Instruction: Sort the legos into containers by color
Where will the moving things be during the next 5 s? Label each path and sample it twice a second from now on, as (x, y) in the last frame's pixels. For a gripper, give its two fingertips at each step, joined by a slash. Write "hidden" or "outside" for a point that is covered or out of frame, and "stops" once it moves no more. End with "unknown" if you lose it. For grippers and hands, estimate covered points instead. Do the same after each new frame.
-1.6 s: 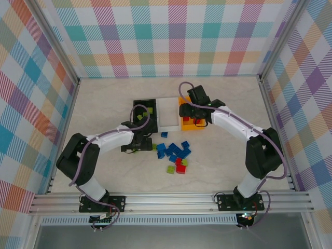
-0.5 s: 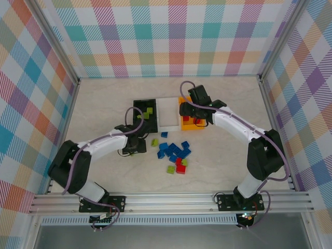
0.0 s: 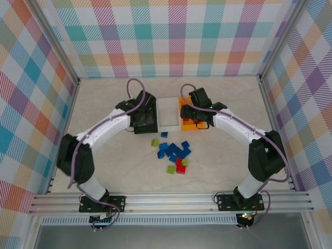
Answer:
chunky blue brick: (163, 146) (163, 146) (163, 146) hidden hidden hidden hidden hidden (164, 110) stops
robot's left gripper: (136, 121)/(147, 119) (137, 111)/(153, 108) (127, 123)/(146, 118) (110, 144)/(129, 136) (108, 146)/(128, 138) (108, 146)/(128, 139) (111, 150)/(130, 142) stops
robot's right gripper: (184, 112)/(196, 113) (185, 120)/(197, 121) (169, 148)/(178, 145) (158, 146)/(168, 142) (161, 149)/(169, 145) (161, 141)/(169, 138) (161, 109)/(169, 108) (163, 116)/(175, 114) (184, 141)/(193, 140) (182, 143)/(191, 142) (182, 145)/(190, 144)

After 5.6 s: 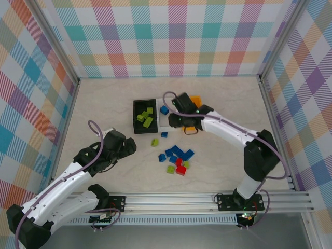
small blue brick: (162, 158) (162, 158) (162, 158) hidden hidden hidden hidden hidden (165, 124) stops
small blue brick: (169, 153) (169, 153) (169, 153) hidden hidden hidden hidden (179, 139) (179, 139) hidden hidden
small blue brick: (175, 149) hidden hidden hidden hidden (196, 131) hidden (196, 131) (196, 131) hidden hidden
robot's right gripper: (172, 121)/(177, 120) (161, 112)/(171, 111) (166, 129)/(177, 126) (157, 162)/(166, 156) (149, 165)/(158, 158) (154, 161)/(162, 155) (155, 153)/(161, 150) (159, 107)/(164, 106) (163, 115)/(174, 114) (175, 144)/(186, 142) (173, 142)/(182, 140)

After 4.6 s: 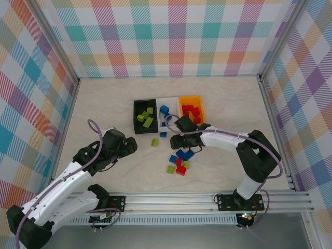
robot's left gripper: (113, 150)/(132, 143) (113, 150)/(132, 143) (113, 150)/(132, 143) (114, 151)/(133, 143) (115, 151)/(133, 144) (135, 149)/(154, 150) (145, 143)/(159, 147) (152, 141)/(157, 143) (146, 132)/(150, 133) (140, 117)/(148, 116) (139, 114)/(158, 112)
robot's right gripper: (174, 144)/(186, 142) (173, 141)/(182, 140) (176, 139)/(180, 138) (163, 111)/(168, 110) (161, 112)/(171, 111) (173, 120)/(185, 119) (180, 121)/(191, 121) (181, 119)/(193, 119) (181, 121)/(193, 121) (184, 125)/(196, 125) (184, 137)/(195, 137)

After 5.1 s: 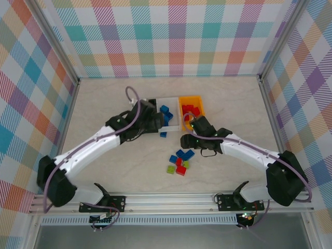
small green brick: (186, 164) hidden hidden hidden hidden hidden hidden (151, 115) stops
robot's left gripper: (138, 120)/(158, 118) (127, 141)/(146, 137) (126, 143)/(145, 139) (126, 143)/(145, 139) (125, 144)/(144, 140) (120, 146)/(139, 142) (114, 152)/(133, 146) (114, 152)/(133, 147) (116, 151)/(135, 146) stops
robot's right gripper: (183, 143)/(195, 142) (182, 165)/(191, 164) (188, 163)/(197, 162) (186, 164)/(193, 162) (187, 163)/(194, 162) (171, 138)/(176, 136) (142, 113)/(147, 112) (141, 110)/(152, 108) (167, 152)/(179, 147) (174, 171)/(185, 167) (176, 165)/(181, 163)

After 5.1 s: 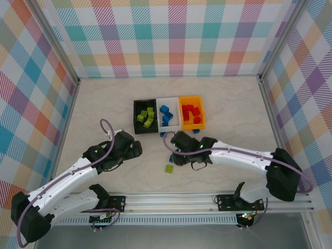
small green brick: (169, 169) (169, 169) hidden hidden hidden hidden (142, 110) hidden (142, 110) stops
long blue brick: hidden (189, 154) (189, 154) (189, 154) (189, 154) (189, 154) (189, 154) (189, 154) (189, 154) (191, 177) (191, 177)
robot's left gripper: (118, 152)/(137, 147) (125, 153)/(143, 149) (144, 157)/(162, 159) (161, 165)/(172, 171) (160, 162)/(166, 165) (138, 115)/(143, 114) (136, 106)/(147, 106) (135, 111)/(154, 108) (125, 137)/(144, 132) (122, 140)/(141, 135) (120, 141)/(139, 136)
robot's right gripper: (176, 158)/(182, 156) (188, 103)/(193, 104) (186, 106)/(197, 107) (188, 111)/(200, 111) (189, 110)/(201, 111) (190, 118)/(202, 119) (187, 128)/(199, 128) (178, 151)/(188, 148) (186, 141)/(190, 141) (189, 169)/(195, 168) (183, 176)/(201, 171)

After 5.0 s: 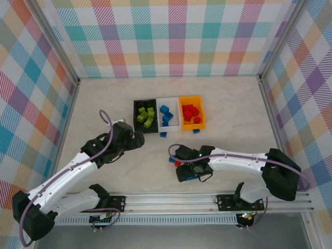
long blue brick: (191, 177) (190, 177) hidden (174, 112) stops
small red brick: (178, 163) (178, 163) (178, 163) (178, 163) (178, 163) hidden hidden hidden hidden hidden (193, 112)
robot's left gripper: (120, 141)/(139, 136) (119, 141)/(138, 136) (119, 142)/(138, 137) (119, 146)/(138, 141) (119, 146)/(138, 141) (119, 146)/(138, 141) (118, 147)/(137, 142) (118, 147)/(137, 142) (127, 149)/(146, 146) (149, 151)/(167, 154) (166, 152)/(178, 156)
robot's right gripper: (182, 176)/(201, 171) (185, 176)/(197, 173) (182, 130)/(193, 130) (163, 108)/(176, 107) (167, 117)/(182, 115) (177, 170)/(190, 164) (175, 166)/(185, 160) (173, 162)/(178, 159) (187, 123)/(193, 122) (188, 104)/(196, 104) (189, 104)/(203, 106)

